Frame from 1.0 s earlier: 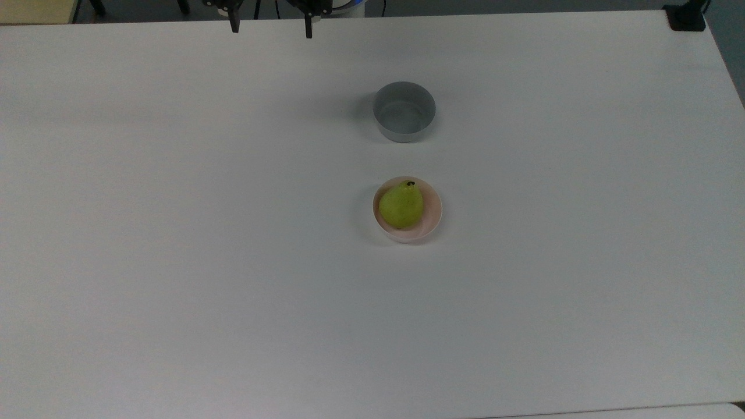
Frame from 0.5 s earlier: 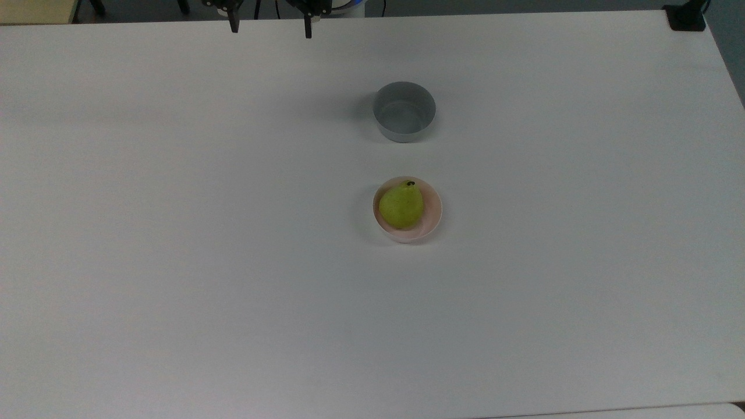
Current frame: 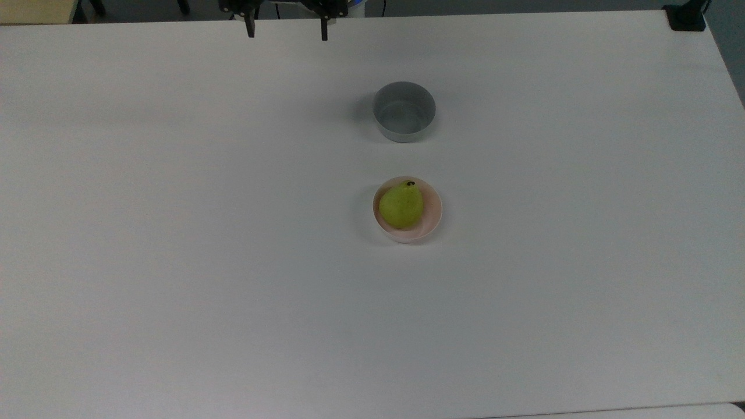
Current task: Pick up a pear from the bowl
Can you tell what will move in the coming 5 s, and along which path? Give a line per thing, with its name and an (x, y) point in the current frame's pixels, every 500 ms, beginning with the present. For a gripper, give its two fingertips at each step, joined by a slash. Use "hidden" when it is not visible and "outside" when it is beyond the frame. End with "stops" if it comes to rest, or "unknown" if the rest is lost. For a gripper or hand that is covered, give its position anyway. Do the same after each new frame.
gripper: (256, 35)/(321, 37) (316, 83)/(377, 79) (359, 136)/(415, 131) (376, 169)/(430, 164) (379, 191)/(430, 185) (384, 201)/(431, 195) (383, 204)/(428, 199) (384, 206)/(424, 201) (385, 207)/(423, 202) (385, 207)/(424, 202) (381, 195)/(422, 190)

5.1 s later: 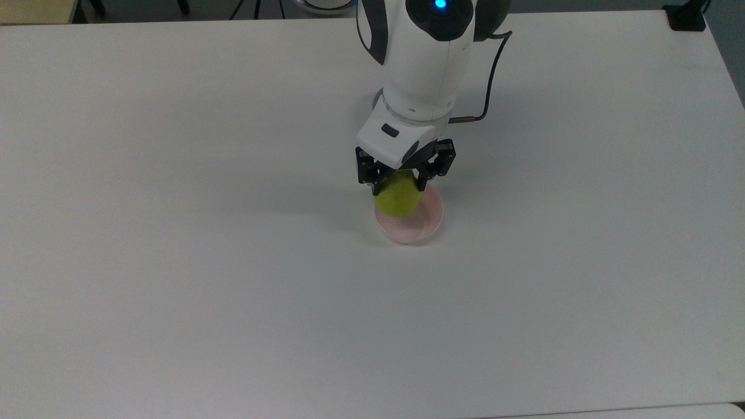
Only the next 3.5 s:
green pear: (398, 193) (359, 183) (294, 183) (278, 199) (277, 222) (276, 229) stops
gripper: (378, 191)/(419, 187) (341, 179)/(384, 178) (273, 179)/(317, 179) (255, 193)/(298, 194) (257, 219)/(299, 220) (253, 225)/(299, 226) (247, 223)/(301, 224) (238, 155)/(299, 157)

